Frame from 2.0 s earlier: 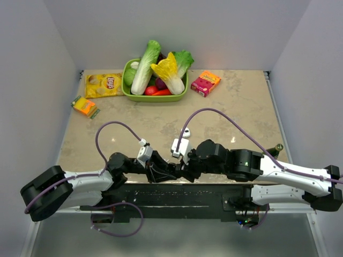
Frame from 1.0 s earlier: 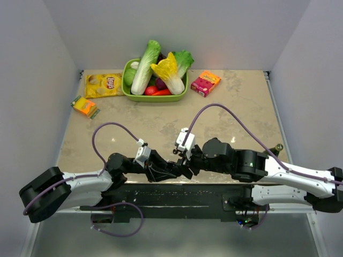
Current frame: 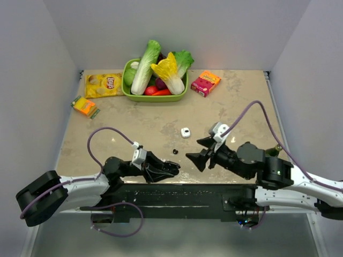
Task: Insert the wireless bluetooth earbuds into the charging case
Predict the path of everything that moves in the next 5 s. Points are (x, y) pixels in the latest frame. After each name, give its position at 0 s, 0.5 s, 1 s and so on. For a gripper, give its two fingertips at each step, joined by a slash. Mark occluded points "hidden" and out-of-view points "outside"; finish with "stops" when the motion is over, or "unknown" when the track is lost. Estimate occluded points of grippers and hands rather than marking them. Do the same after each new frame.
black charging case: (171, 166) (163, 159) (154, 152) (154, 152) (155, 152) (156, 152) (156, 152) (156, 152) (168, 159) (171, 165) (173, 169)
robot's left gripper: (174, 169)/(174, 175) (168, 159)/(169, 165) (159, 152)/(160, 158) (160, 152)/(161, 158) (160, 153)/(162, 158) (161, 153)/(162, 158) (161, 153)/(162, 158) (161, 152)/(162, 158) (171, 160)/(171, 165) (178, 170)/(178, 176) (179, 171)/(178, 177)
robot's right gripper: (185, 153)/(195, 141) (184, 156)/(189, 152) (169, 156)/(173, 153) (170, 151)/(174, 148) (170, 152)/(174, 149) (173, 149)/(177, 147) (177, 146)/(178, 146) (183, 132)/(183, 132) (183, 149)/(183, 149) (175, 165)/(175, 165) (172, 167)/(172, 167)

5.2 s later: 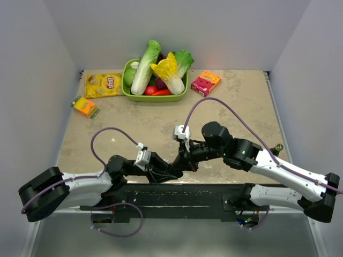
black charging case: (174, 170) (174, 171) (174, 171) (171, 161) (163, 136) (158, 131) stops
white charging case: hidden (185, 132) (185, 132) (185, 132) (185, 132) (185, 132) (185, 132) (185, 132) (185, 132) (180, 131) (174, 130)
robot's left gripper: (179, 171)/(178, 177) (179, 171)/(178, 177) (178, 169)/(178, 175) (176, 168)/(176, 173) (162, 131)/(166, 132) (160, 131)/(164, 130) (140, 133)/(155, 130) (129, 141)/(142, 136) (135, 143)/(145, 140) stops
robot's right gripper: (171, 167)/(171, 167) (170, 168)/(170, 168) (171, 166)/(173, 154) (176, 151)/(182, 144) (181, 152)/(190, 146) (178, 154)/(187, 148) (180, 153)/(190, 147) (194, 136)/(194, 136) (194, 136)/(194, 136) (187, 134)/(187, 134) (182, 133)/(182, 133)

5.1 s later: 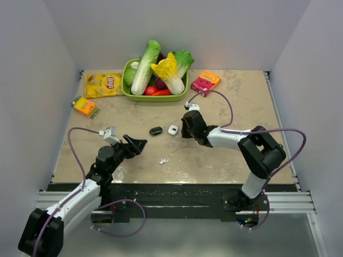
robot's left gripper: (136, 143)/(146, 140) (135, 144)/(145, 141) (135, 145)/(145, 142) (136, 149)/(148, 147) (147, 146)/(156, 145) (140, 147)/(155, 145) (139, 148)/(153, 145) (151, 145)/(164, 143) (163, 137)/(177, 136) (163, 135)/(178, 135) (161, 132)/(176, 131)
robot's right gripper: (182, 131)/(182, 131) (177, 121)/(177, 121) (178, 130)/(178, 130) (183, 136)/(185, 136) (181, 141)/(181, 141) (168, 141)/(168, 141) (171, 137)/(171, 137) (183, 141)/(186, 140) (189, 144)/(194, 142) stops

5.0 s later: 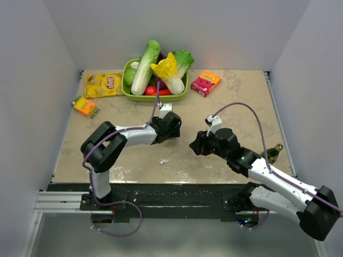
white charging case: hidden hidden hidden hidden hidden (156, 130) (164, 146) (167, 150) stops
robot's left gripper: (161, 132)/(175, 131) (161, 132)/(174, 133) (162, 132)/(175, 133) (162, 133)/(175, 134) (163, 134)/(173, 134) (154, 127)/(164, 131) (163, 142)/(169, 151) (169, 147)/(175, 159) (169, 146)/(175, 157) (168, 145)/(175, 156) (167, 144)/(174, 155)
robot's right gripper: (190, 145)/(197, 142) (192, 144)/(200, 142) (194, 144)/(201, 142) (194, 144)/(201, 142) (193, 144)/(201, 141) (189, 131)/(198, 127) (176, 141)/(187, 134) (169, 150)/(180, 142) (169, 153)/(179, 144) (169, 151)/(180, 143) (171, 148)/(183, 140)

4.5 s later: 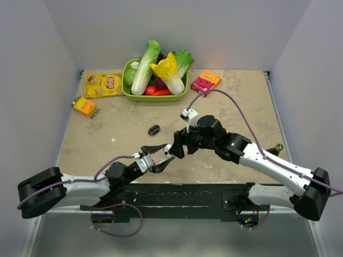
white charging case: (169, 150) (169, 149) (169, 149) (169, 148) (169, 149) (177, 147) (178, 156) (178, 161) (178, 164) stops
robot's left gripper: (168, 145)/(175, 156) (167, 144)/(174, 155) (167, 143)/(174, 154) (166, 143)/(173, 154) (166, 143)/(173, 154) (163, 140)/(176, 156) (175, 156)/(177, 174) (179, 160)/(179, 171) (181, 160)/(181, 170) stops
robot's right gripper: (170, 151)/(181, 142) (172, 147)/(183, 140) (171, 146)/(179, 139) (170, 145)/(174, 143) (172, 145)/(173, 144) (180, 141)/(181, 141) (182, 150)/(182, 149) (179, 154)/(179, 154) (178, 157)/(179, 157) stops

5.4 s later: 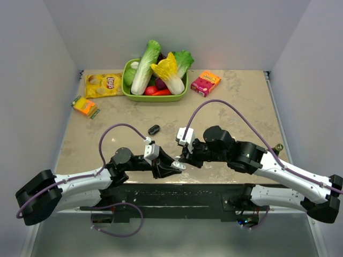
white charging case: (179, 164) (171, 160) (164, 155) (157, 153) (154, 153) (154, 154) (155, 154) stops
white earbud: hidden hidden hidden (166, 161) hidden (170, 157) (170, 156) stops
robot's left gripper: (181, 165)/(181, 171) (180, 165)/(180, 170) (169, 158)/(170, 163) (160, 152)/(162, 158) (157, 153)/(159, 159) (159, 154)/(160, 160) (159, 154)/(161, 160) stops
robot's right gripper: (179, 158)/(180, 157) (178, 162)/(180, 153) (179, 142)/(192, 129) (176, 164)/(181, 159) (164, 164)/(164, 164) (162, 161)/(162, 161) (162, 151)/(165, 149) (172, 150)/(172, 150) (173, 155)/(173, 155) (173, 152)/(173, 152) (169, 147)/(175, 144)

